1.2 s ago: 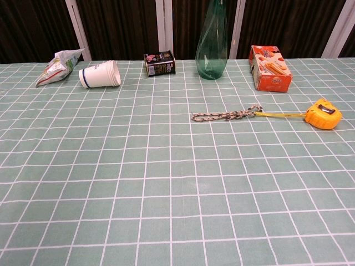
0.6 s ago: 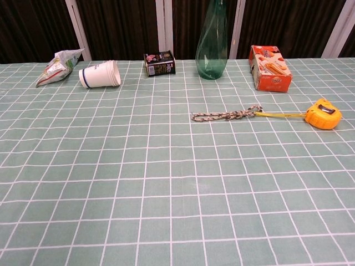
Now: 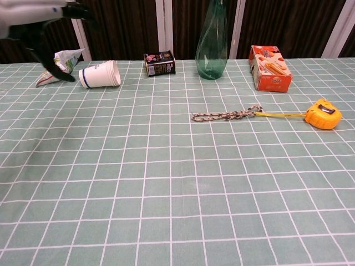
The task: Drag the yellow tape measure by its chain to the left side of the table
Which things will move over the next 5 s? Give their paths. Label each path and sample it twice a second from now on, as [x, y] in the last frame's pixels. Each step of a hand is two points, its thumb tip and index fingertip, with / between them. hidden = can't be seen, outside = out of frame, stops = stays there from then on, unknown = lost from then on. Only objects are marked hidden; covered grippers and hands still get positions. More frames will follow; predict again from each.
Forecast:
braided rope chain: [228, 115] [228, 115] [228, 115] [228, 115] [228, 115] [228, 115] [228, 115] [228, 115] [228, 115] [229, 116] [226, 106]
robot hand: [73, 80]/[98, 30] [145, 95]/[158, 73] [175, 109]/[181, 100] [186, 116]/[190, 110] [195, 119]/[200, 114] [195, 123]/[199, 116] [195, 122]/[199, 116] [196, 122]/[199, 117] [197, 122]/[200, 117] [197, 119]/[200, 116] [189, 102]/[193, 98]

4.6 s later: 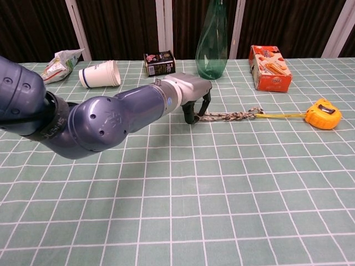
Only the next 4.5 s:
yellow tape measure: [322, 114] [315, 115] [265, 115] [203, 117] [127, 121] [72, 123] [44, 123] [33, 123] stops
braided rope chain: [230, 116] [225, 104] [174, 95] [108, 89] [37, 90] [11, 93] hidden hidden hidden hidden
robot hand: [197, 119]/[200, 115] [187, 98]/[191, 94] [133, 83]/[137, 79] [62, 73]/[66, 68] [4, 69]/[8, 65] outside outside outside outside outside

